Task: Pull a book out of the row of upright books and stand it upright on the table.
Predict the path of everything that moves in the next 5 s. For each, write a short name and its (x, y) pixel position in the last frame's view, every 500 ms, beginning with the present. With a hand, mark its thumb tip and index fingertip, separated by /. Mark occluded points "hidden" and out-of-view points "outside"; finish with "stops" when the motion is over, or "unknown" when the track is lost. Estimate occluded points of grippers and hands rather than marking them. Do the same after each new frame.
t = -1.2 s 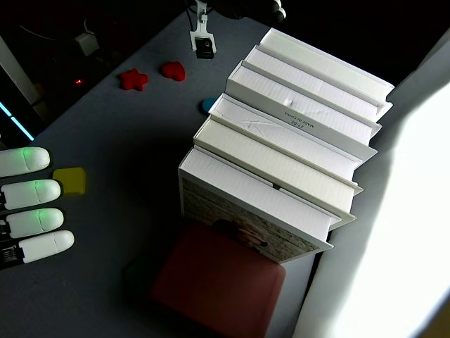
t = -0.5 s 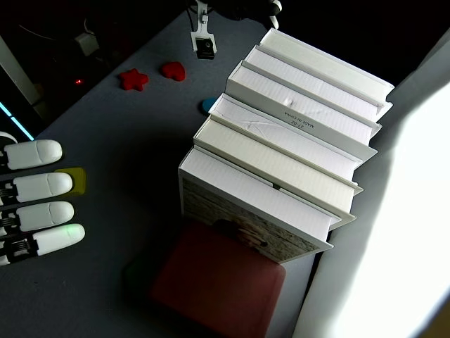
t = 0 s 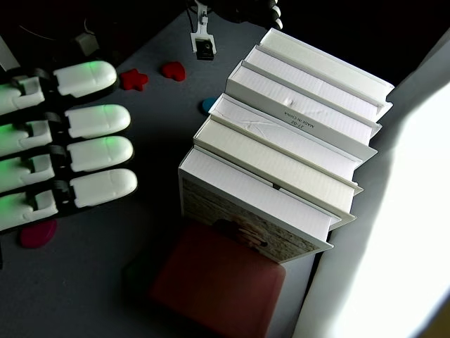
white book with creased page edge: (271, 153) (271, 153) (271, 153) (245, 138) (209, 117) (189, 112) (185, 111) (185, 111) (180, 111) (156, 107) (126, 99)
book with portrait cover: (251, 206) (251, 206) (251, 206) (251, 206) (251, 205) (251, 206) (251, 206) (251, 206) (249, 208) (241, 215) (239, 214)
cream hardcover book: (266, 179) (266, 179) (266, 179) (266, 178) (266, 177) (266, 178) (266, 178) (266, 178) (264, 180) (257, 189) (256, 189)
left robot hand: (14, 197)/(134, 181) (82, 180)/(217, 159) (142, 161)/(286, 138) (115, 130)/(252, 97) (63, 103)/(190, 55) (43, 105)/(162, 56) (56, 105)/(160, 47) (78, 103)/(164, 35) (95, 107)/(163, 32) (90, 118)/(139, 52) (57, 87)/(92, 38)

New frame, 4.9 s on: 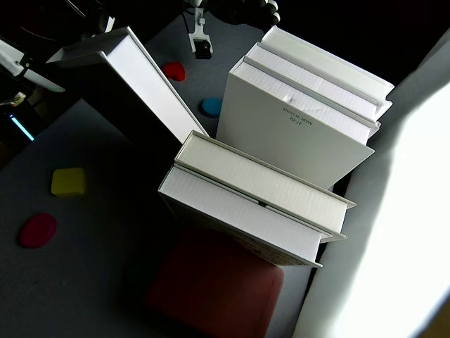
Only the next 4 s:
white book with creased page edge: (131, 96) (104, 109) (91, 120) (117, 122) (135, 124) (149, 126) (160, 127) stops
book with portrait cover: (238, 217) (244, 204) (250, 196) stops
cream hardcover book: (255, 192) (259, 175) (264, 164) stops
left robot hand: (63, 90)/(104, 39) (33, 74)/(42, 33) (25, 83)/(48, 51) (60, 76)/(98, 49) (93, 69)/(153, 44) (125, 64)/(210, 37) (133, 73)/(245, 41) (43, 138)/(190, 92) (5, 185)/(90, 146)
right robot hand: (253, 20)/(275, 24) (253, 20)/(274, 27) (253, 22)/(268, 31) (254, 24)/(273, 28) (254, 25)/(276, 27) (254, 25)/(276, 27) (254, 24)/(275, 27) (253, 23)/(274, 28) (251, 23)/(271, 28)

